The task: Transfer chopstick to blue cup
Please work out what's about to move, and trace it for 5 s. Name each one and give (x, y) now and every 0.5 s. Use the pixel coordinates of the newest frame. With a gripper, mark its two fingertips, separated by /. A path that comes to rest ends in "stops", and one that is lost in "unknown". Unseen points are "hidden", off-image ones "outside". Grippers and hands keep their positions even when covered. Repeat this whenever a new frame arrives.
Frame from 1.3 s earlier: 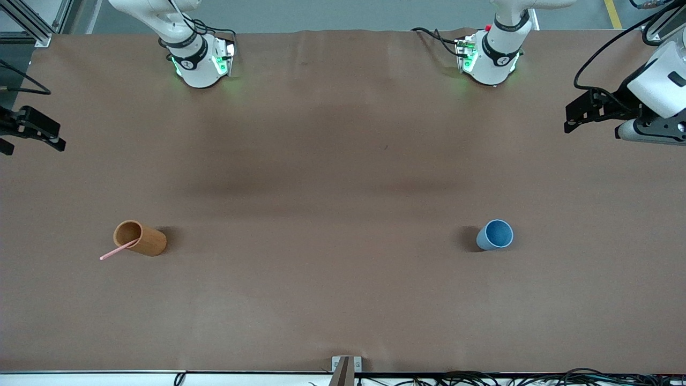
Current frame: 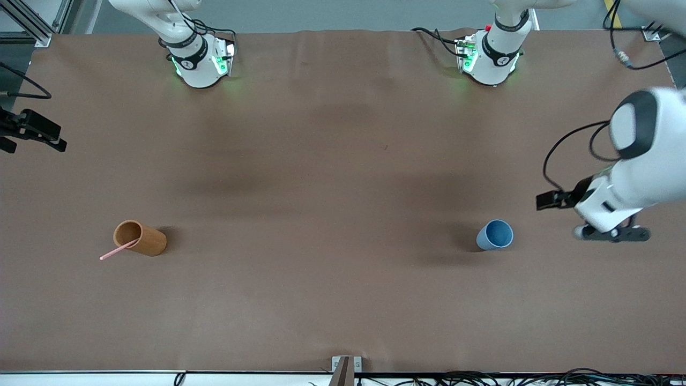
blue cup: (495, 235) (495, 235) (493, 235) (491, 235) (443, 225) (379, 212) (352, 207) stops
pink chopstick: (124, 247) (124, 247) (124, 247) (124, 247) (124, 247) (124, 247) (123, 234) (121, 213) (173, 204) (265, 197) (323, 192)
robot's left gripper: (539, 207)/(575, 208) (501, 234)/(531, 233) (496, 237)/(514, 236) (499, 237)/(501, 237) (445, 222)/(446, 222) (376, 205)/(378, 205) (356, 202)/(358, 202) (358, 207)/(362, 205) (386, 215)/(413, 204) (500, 198)/(539, 196) (562, 146)/(608, 151)
robot's right gripper: (16, 149)/(63, 147) (24, 181)/(69, 180) (67, 229)/(99, 230) (100, 244)/(116, 245) (105, 252)/(116, 252) (100, 254)/(108, 255) (88, 255)/(91, 255) (58, 217)/(62, 217) (144, 209)/(148, 208) (270, 182)/(274, 180) (318, 195)/(322, 193)

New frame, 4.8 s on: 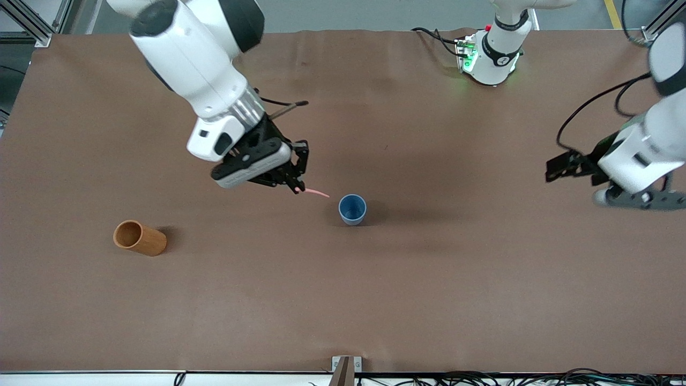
pink chopstick: (310, 191) (337, 193) (345, 199) (343, 214) stops
robot's left gripper: (548, 178)/(590, 181) (560, 143)/(606, 148) (561, 149)/(607, 153) stops
robot's right gripper: (298, 190)/(302, 188) (336, 196)/(339, 194) (343, 200)/(346, 198) (336, 206)/(350, 197) (289, 221)/(316, 208) (154, 200)/(198, 196) (61, 167)/(104, 170) (38, 157)/(82, 158) (41, 148)/(88, 148) (35, 144)/(83, 145) (42, 140)/(87, 142)

